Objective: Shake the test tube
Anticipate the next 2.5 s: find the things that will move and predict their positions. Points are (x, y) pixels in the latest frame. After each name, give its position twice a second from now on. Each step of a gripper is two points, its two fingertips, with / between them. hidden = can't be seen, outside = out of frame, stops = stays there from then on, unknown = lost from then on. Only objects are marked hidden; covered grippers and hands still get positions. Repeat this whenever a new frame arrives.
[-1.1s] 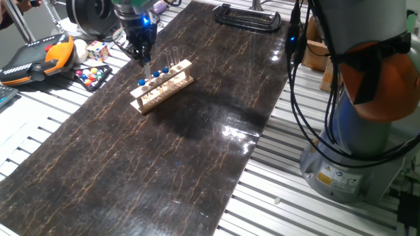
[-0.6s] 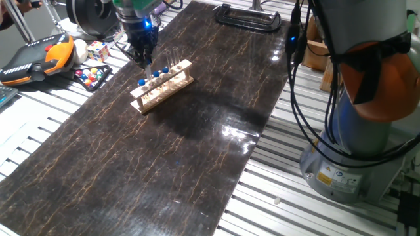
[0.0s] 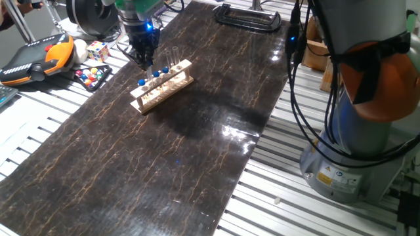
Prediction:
test tube with blue cap: (150, 79) (151, 83) (152, 86) stops
gripper: (145, 67)/(149, 63) (144, 69)/(150, 63) (143, 67)/(150, 61) (142, 60)/(147, 56) (145, 58)/(145, 58) (146, 57)/(146, 57)

